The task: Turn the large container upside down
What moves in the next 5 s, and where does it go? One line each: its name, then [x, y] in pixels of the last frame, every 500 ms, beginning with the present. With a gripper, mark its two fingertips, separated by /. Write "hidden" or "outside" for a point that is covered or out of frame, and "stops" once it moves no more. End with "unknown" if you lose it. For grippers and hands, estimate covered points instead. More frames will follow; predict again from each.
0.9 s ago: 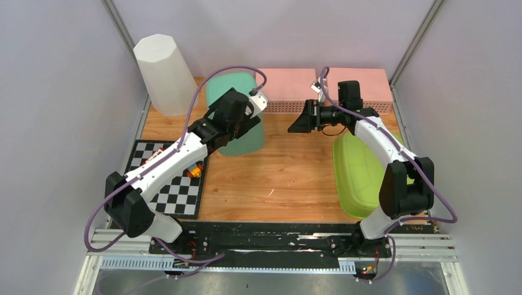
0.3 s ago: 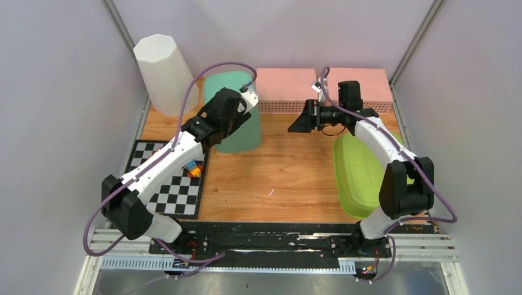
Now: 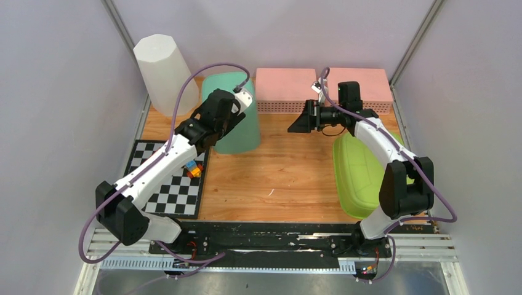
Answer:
large teal bin: [231, 112] [231, 112] [224, 112] [227, 112] [227, 109] [225, 105] [222, 101] [222, 101] [222, 101] [223, 92] [225, 85]
robot's left gripper: [208, 105]/[223, 119] [202, 108]/[218, 121] [202, 112]/[220, 127] [203, 110]/[221, 126] [206, 109]/[222, 122] [203, 105]/[219, 119] [206, 95]/[224, 112] [196, 93]/[218, 109] [200, 95]/[218, 112] [202, 83]/[219, 99] [204, 76]/[221, 91]
robot's right gripper: [288, 129]/[296, 128] [270, 109]/[279, 109] [245, 103]/[252, 107] [253, 98]/[260, 102] [258, 100]/[265, 103] [246, 100]/[253, 103] [263, 94]/[271, 98] [281, 101]/[290, 97] [293, 129]/[303, 116] [298, 132]/[308, 118] [300, 132]/[310, 119]

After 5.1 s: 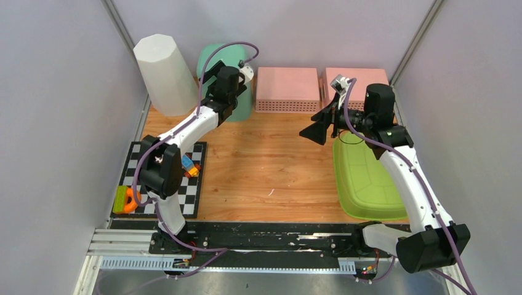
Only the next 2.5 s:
robot's left gripper: [204, 74]/[221, 89] [205, 75]/[222, 91] [199, 88]/[223, 106] [216, 140]/[227, 168] [203, 167]/[213, 197] [202, 174]/[209, 205]
robot's right gripper: [300, 132]/[311, 118] [302, 132]/[314, 117] [311, 150]/[323, 129] [327, 201]/[331, 170] [336, 225]/[340, 191] [343, 242]/[349, 206]

